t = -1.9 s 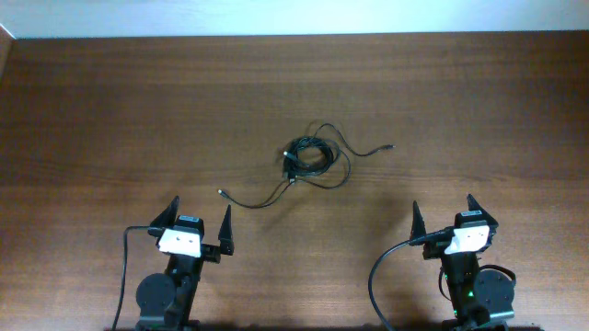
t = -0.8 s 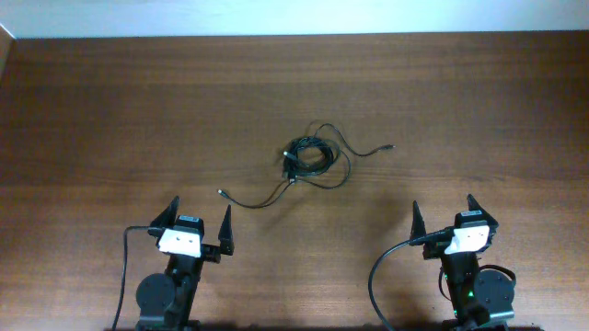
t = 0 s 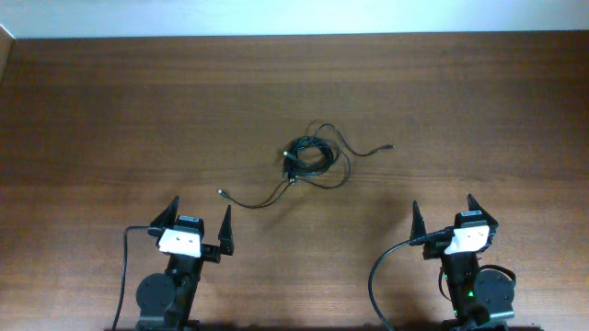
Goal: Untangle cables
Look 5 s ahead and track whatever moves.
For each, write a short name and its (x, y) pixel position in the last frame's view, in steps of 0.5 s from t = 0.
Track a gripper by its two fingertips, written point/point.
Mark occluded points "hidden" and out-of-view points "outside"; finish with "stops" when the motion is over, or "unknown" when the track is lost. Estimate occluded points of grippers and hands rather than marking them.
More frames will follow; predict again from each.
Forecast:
robot's left gripper: (179, 198)/(227, 206) (179, 198)/(227, 206) (179, 198)/(227, 206) (179, 198)/(227, 206) (179, 198)/(227, 206) (179, 198)/(227, 206) (179, 198)/(227, 206) (179, 198)/(227, 206) (176, 198)/(225, 205) (151, 192)/(209, 200) (224, 158)/(257, 165)

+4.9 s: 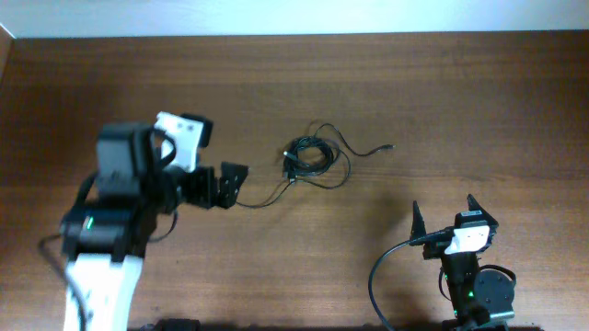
black cable bundle: (311, 162) (311, 162) (311, 162) (300, 173) (293, 179) (291, 161) (296, 162) (304, 183) (307, 191) stops
robot's left gripper: (195, 160)/(242, 171) (254, 162)/(263, 161) (288, 165)/(304, 162) (273, 184)/(276, 185) (267, 158)/(280, 160) (280, 158)/(280, 158) (280, 153)/(280, 153) (293, 182)/(293, 182) stops

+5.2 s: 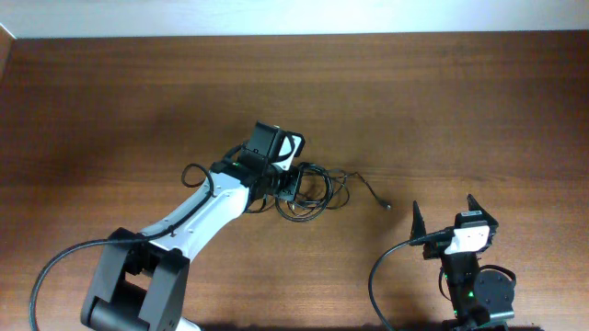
black cable bundle: (307, 191) (322, 200) (343, 212) (351, 225) (359, 212) (308, 182) (319, 176) (336, 198) (343, 206) (349, 200) (354, 194)
robot's left gripper: (294, 180)/(294, 180) (312, 186)/(312, 186) (335, 191)/(335, 191) (347, 205)/(347, 205) (348, 188)/(348, 188) (280, 160)/(280, 160) (310, 163)/(310, 163) (338, 183)/(338, 183) (341, 185)/(341, 185) (317, 169)/(331, 181) (336, 175)/(339, 178)
robot's right gripper: (416, 203)/(466, 196) (416, 203)/(466, 196) (409, 212)/(457, 193) (369, 202)/(378, 199) (372, 190)/(372, 190) (402, 165)/(402, 165) (392, 183)/(393, 184) (379, 181)/(384, 181) (367, 190)/(367, 190) (379, 179)/(379, 179) (376, 179)/(376, 179)

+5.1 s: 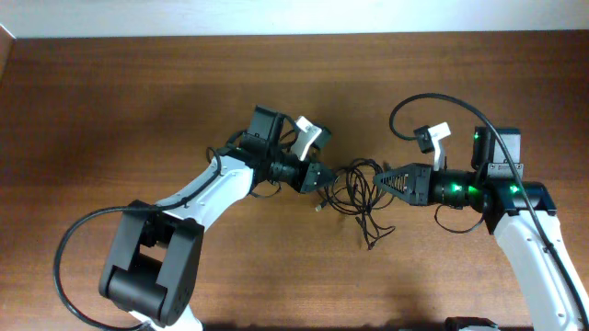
black cable bundle: (355, 193) (331, 190) (332, 191) (333, 194) (332, 208) (337, 210) (340, 211) (339, 211) (338, 216) stops
robot's left gripper: (334, 178)/(336, 179) (278, 186)/(283, 187) (295, 173)/(316, 177) (284, 198)/(289, 199) (307, 163)/(319, 164) (305, 195)/(311, 195) (323, 183)/(337, 190) (319, 183)/(332, 189) (325, 186)/(325, 186) stops
robot's right gripper: (376, 179)/(376, 179) (395, 195)/(396, 195) (380, 198)/(399, 203) (339, 212)/(339, 212) (353, 210)/(353, 210) (382, 229)/(385, 229) (368, 192)/(388, 191) (361, 191)/(380, 192) (354, 222)/(354, 222) (341, 219)/(349, 217) (347, 200)/(358, 195)

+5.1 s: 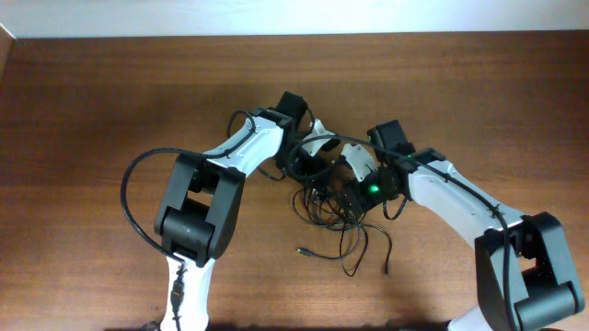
black cable bundle: (337, 219) (338, 219) (341, 218) (347, 213) (353, 218) stops
robot's left gripper: (326, 184)/(326, 184) (326, 184)/(326, 184) (327, 184)/(327, 184) (321, 183)/(321, 183) (327, 151)/(330, 152) (320, 189)/(328, 191) (325, 191)/(334, 193) (323, 194)/(330, 195) stops
robot's right gripper: (341, 202)/(351, 196) (341, 205)/(351, 199) (348, 205)/(349, 205) (393, 200)/(393, 200) (412, 213)/(412, 213) (427, 216)/(434, 218) (389, 199)/(398, 203) (352, 198)/(360, 203) (355, 199)/(360, 203) (353, 202)/(357, 205) (353, 202)/(353, 202)

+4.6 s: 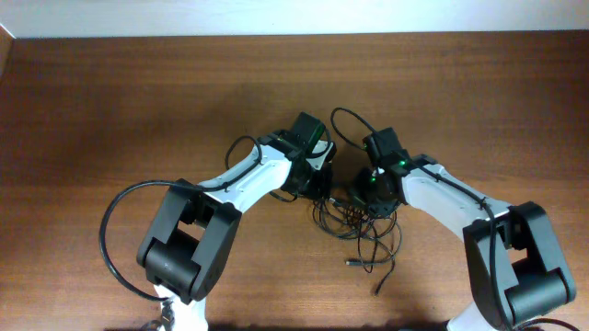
black cable bundle: (355, 223) (354, 221) (329, 165) (273, 136) (245, 143) (267, 158) (279, 166) (277, 171) (275, 177) (274, 169) (276, 152)
robot's left gripper: (321, 193)/(329, 195) (320, 193)/(329, 195) (325, 179)/(326, 179) (206, 102)/(212, 103) (173, 108)/(179, 107) (249, 99)/(251, 99) (259, 145)/(281, 141) (282, 168)/(305, 166) (288, 177)/(306, 177) (298, 180)/(299, 180) (270, 163)/(270, 163)
robot's right gripper: (354, 201)/(357, 204) (349, 197)/(349, 197) (356, 162)/(356, 162) (356, 180)/(356, 180) (373, 202)/(391, 200) (325, 188)/(356, 183) (342, 164)/(373, 172) (332, 157)/(355, 164) (324, 161)/(334, 167) (319, 163)/(321, 164) (324, 133)/(324, 133)

